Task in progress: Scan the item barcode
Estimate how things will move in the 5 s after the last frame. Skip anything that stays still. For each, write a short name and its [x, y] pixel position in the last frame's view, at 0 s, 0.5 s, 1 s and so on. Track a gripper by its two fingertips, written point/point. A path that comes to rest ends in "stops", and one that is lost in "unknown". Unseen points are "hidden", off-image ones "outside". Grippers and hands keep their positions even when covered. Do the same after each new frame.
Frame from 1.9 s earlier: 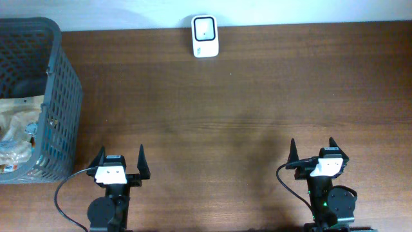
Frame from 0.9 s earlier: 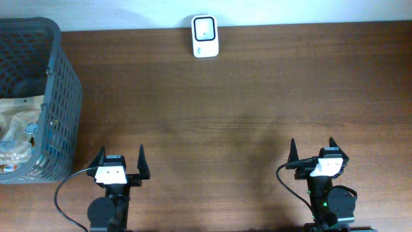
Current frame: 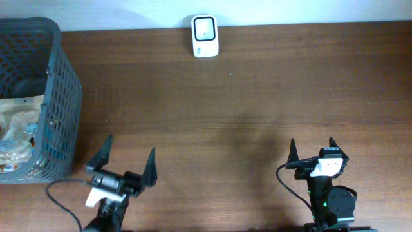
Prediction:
beige plastic pouch: [17, 130] [17, 130] [17, 130] [17, 130] [17, 130] [17, 130] [18, 129] [15, 124] [7, 112] hidden hidden
robot's left gripper: [111, 135]/[151, 146] [85, 112]/[132, 120] [24, 38]/[75, 31] outside outside/[0, 108] outside/[24, 123] [2, 137]/[36, 131] [11, 143]/[37, 139] [12, 133]/[19, 132] outside outside

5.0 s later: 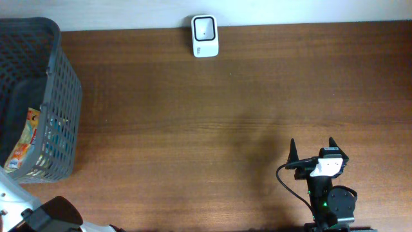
beige plastic pouch: hidden [62, 19] [179, 34] [212, 76] [226, 93] stops
robot's left gripper: outside [66, 1]/[72, 1] [178, 42]/[183, 44] [209, 85]/[213, 87] [214, 82]/[239, 98] [109, 23]/[148, 26] outside outside/[11, 108] [16, 133]/[42, 126] [32, 128]/[57, 122] [49, 126]/[49, 126]

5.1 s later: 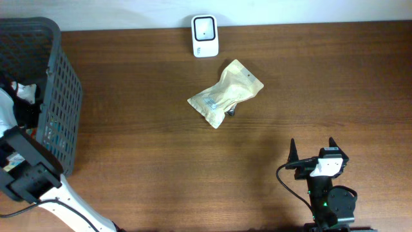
yellow printed packet: [23, 140] [14, 84] [6, 35] [83, 55] [159, 74] [174, 95] [177, 101] stops
robot's left gripper: [47, 124]/[47, 124] [6, 60]/[6, 60] outside outside [172, 48]/[172, 48] [202, 83]/[202, 83] [184, 63]/[210, 66] [71, 32]/[106, 24] outside outside outside/[22, 110]

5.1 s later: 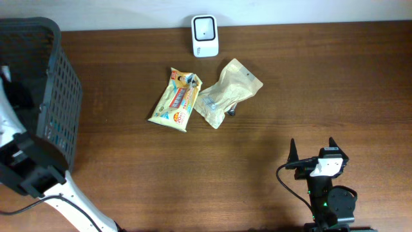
small orange pack: hidden hidden hidden hidden hidden hidden hidden hidden [85, 15] [188, 59] [199, 87]
robot's left gripper: outside/[28, 111] outside/[17, 135] outside/[21, 138] [10, 140]/[26, 140] outside/[14, 133] [7, 140]/[20, 139] [20, 131]/[20, 131] outside [96, 15]/[96, 15] [192, 64]/[192, 64] [197, 93]/[208, 96]

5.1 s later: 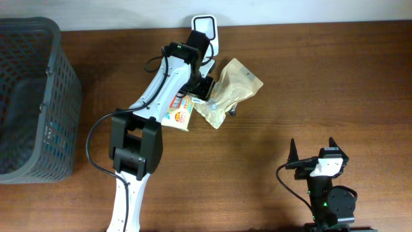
robot's left gripper: [193, 93]/[210, 98] [175, 49]/[207, 56] [23, 40]/[62, 26] outside/[9, 74] [13, 129]/[39, 103] [44, 141]/[65, 115] [47, 145]/[66, 117] [52, 139]/[67, 111] [6, 124]/[28, 93] [30, 145]/[51, 115] [48, 133]/[55, 111]

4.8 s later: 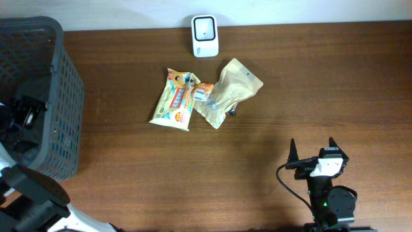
small orange pack: [202, 92] [202, 92] [202, 92] [202, 92] [202, 92] [202, 92] [202, 92] [201, 91] [194, 86] [189, 80] [189, 80]
teal mouthwash bottle: [57, 137] [57, 135] [58, 128] [50, 114] [26, 71] [48, 41] [151, 59] [211, 82] [212, 91] [205, 93] [205, 93]
robot's left gripper: [39, 144]/[52, 114] [53, 128]/[56, 112] [55, 128]/[57, 116] [49, 123]/[52, 113] outside/[2, 70] [24, 42]/[27, 32] [147, 53]/[156, 49] [205, 74]/[212, 72] [198, 85]/[218, 81] [173, 63]/[209, 58] [119, 41]/[146, 38]

